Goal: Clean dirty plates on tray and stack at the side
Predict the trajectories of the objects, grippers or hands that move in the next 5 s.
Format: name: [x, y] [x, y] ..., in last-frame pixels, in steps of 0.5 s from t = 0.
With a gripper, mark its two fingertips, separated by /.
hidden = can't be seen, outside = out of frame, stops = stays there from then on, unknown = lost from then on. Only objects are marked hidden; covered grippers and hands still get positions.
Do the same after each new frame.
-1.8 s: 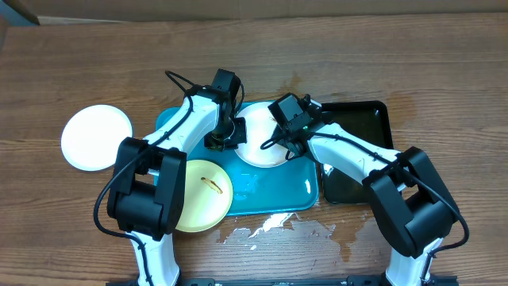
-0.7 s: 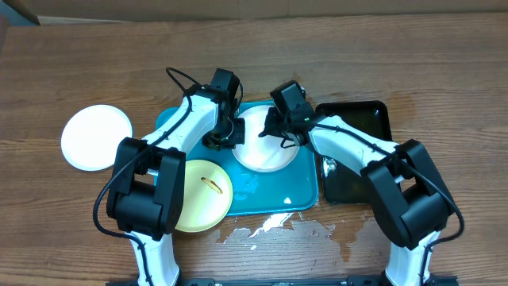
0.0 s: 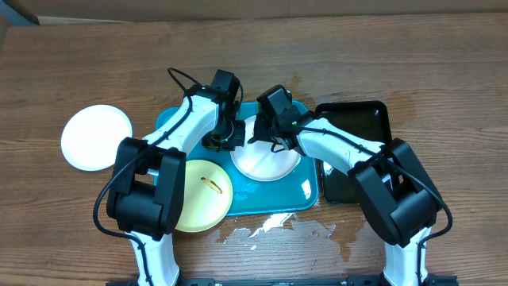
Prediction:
white plate: [265, 147] [266, 147] [265, 147] [260, 145] [255, 133] [254, 125] [249, 122] [239, 111] [239, 95] [253, 116] [264, 136]
yellow and green sponge: hidden [273, 127] [285, 117] [307, 115] [335, 148] [347, 169] stops
robot's left gripper: [232, 149]/[232, 149] [231, 148]/[231, 148] [231, 148]/[231, 148] [225, 146]/[226, 146] [219, 122]/[219, 122] [220, 113]/[220, 113] [221, 106]/[221, 106] [221, 100]/[221, 100] [216, 93]/[216, 93] [217, 111]/[217, 111] [231, 131]/[232, 131]
robot's right gripper: [266, 130]/[266, 130] [286, 135]/[286, 135] [296, 139]/[296, 139] [309, 116]/[309, 116] [352, 148]/[353, 148] [338, 165]/[359, 167] [338, 156]/[363, 159] stops

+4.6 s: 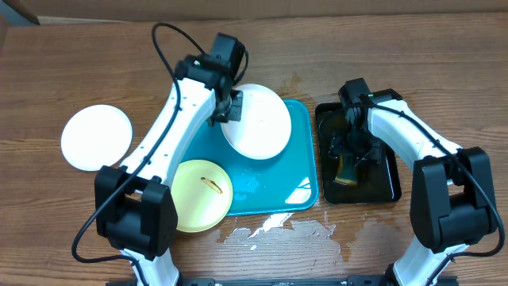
white plate: [256, 122] [266, 140] [266, 141] [266, 142] [266, 142] [266, 142] [266, 141] [264, 140] stops
yellow and green sponge: [347, 171] [347, 171] [347, 162] [348, 153] [328, 140] [281, 140] [261, 148] [261, 149] [261, 149] [261, 149] [261, 143]
robot's left gripper: [222, 114]/[222, 114] [229, 131]/[234, 132] [225, 133]/[238, 134] [228, 140]/[236, 140] [227, 141]/[238, 142] [228, 140]/[239, 141] [222, 140]/[236, 140] [225, 142]/[230, 142] stops
robot's right gripper: [338, 158]/[364, 161] [338, 160]/[362, 163] [339, 159]/[358, 161] [351, 162]/[351, 162] [336, 135]/[337, 135] [271, 138]/[271, 138] [255, 137]/[273, 137] [260, 155]/[265, 155] [251, 142]/[272, 141] [257, 136]/[261, 136] [256, 130]/[279, 129]

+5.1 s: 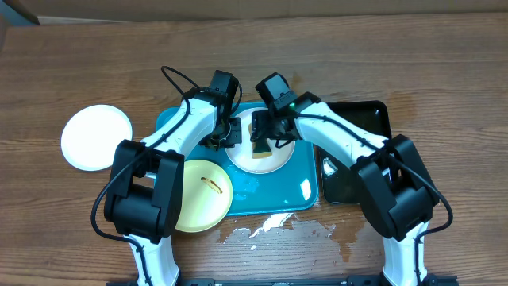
white plate: [260, 141] [260, 141] [260, 141] [260, 141] [262, 141] [268, 142] [268, 134] [273, 121] [301, 107] [342, 93] [365, 83]
yellow and green sponge: [260, 142] [257, 142] [257, 142] [257, 141] [305, 112] [378, 125] [393, 132] [400, 141] [404, 147] [408, 152] [408, 153]
robot's left gripper: [224, 143]/[229, 143] [224, 143]/[229, 143] [223, 143]/[230, 143] [225, 144]/[232, 143] [229, 144]/[230, 144] [235, 145]/[235, 145] [234, 136]/[234, 136] [235, 126]/[235, 126] [267, 112]/[268, 112] [307, 92]/[307, 92] [329, 76]/[329, 76]
robot's right gripper: [257, 132]/[279, 132] [257, 134]/[258, 134] [252, 134]/[269, 133] [259, 137]/[259, 137] [306, 107]/[306, 107] [379, 121]/[380, 121] [399, 128]/[402, 129] [402, 131]/[406, 133] [402, 145]/[407, 147] [412, 148]/[417, 150] [410, 148]/[412, 148]

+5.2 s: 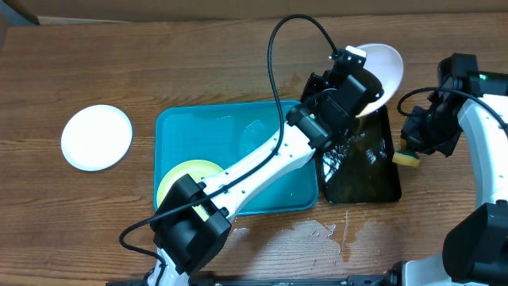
white plate: [368, 80] [361, 72] [363, 76] [343, 94] [215, 82] [86, 131] [93, 138] [97, 137] stops
robot's left gripper: [327, 72]/[327, 72] [325, 68]/[325, 68] [330, 74]/[330, 74] [309, 85]/[310, 85] [175, 93]/[175, 93] [59, 159]/[59, 159] [64, 164]/[73, 144] [113, 173]/[133, 149] [153, 197]/[183, 187] [151, 201]/[180, 191] [152, 212]/[168, 202]

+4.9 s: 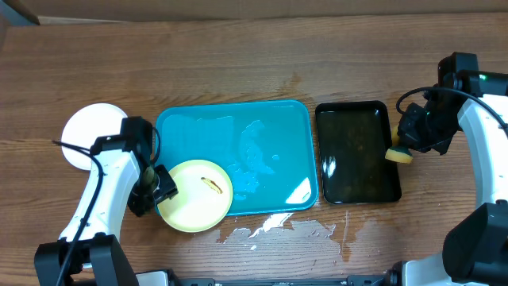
yellow-green plate: [194, 195] [197, 191] [207, 170] [248, 149] stops
yellow and green sponge: [399, 148] [399, 148] [399, 149] [367, 146] [350, 156] [348, 167] [349, 164] [346, 171] stops
robot's left gripper: [151, 211]/[169, 200] [158, 216]/[171, 208] [178, 192]/[179, 191] [212, 155]/[213, 155] [210, 153]/[218, 151] [204, 160]/[218, 156] [202, 167]/[217, 163] stops
robot's right gripper: [401, 143]/[403, 145] [401, 144]/[404, 146] [400, 144]/[404, 146] [368, 142]/[372, 143] [350, 152]/[353, 153] [348, 162]/[362, 164] [349, 170]/[364, 173] [348, 174]/[351, 174] [344, 163]/[362, 166] [339, 144]/[360, 147] [347, 150]/[348, 151]

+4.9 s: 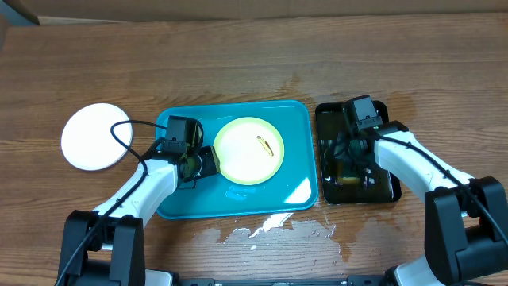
yellow and green sponge: [348, 171] [345, 167] [343, 168] [344, 168] [342, 168] [341, 168] [344, 165] [348, 154] [350, 153] [331, 152] [282, 148]
robot's left gripper: [200, 167]/[218, 162] [199, 167]/[219, 161] [198, 167]/[220, 160] [198, 166]/[220, 160] [199, 166]/[219, 162] [207, 156]/[221, 153] [219, 159]/[221, 159] [220, 160]/[220, 160] [216, 158]/[227, 154] stops
robot's right gripper: [347, 152]/[350, 153] [334, 138]/[357, 141] [339, 168]/[354, 171] [336, 160]/[358, 164] [337, 165]/[351, 167] [335, 164]/[353, 167] [348, 170]/[349, 170] [351, 150]/[352, 150] [352, 152]/[352, 152] [347, 148]/[347, 148] [287, 137]/[287, 137]

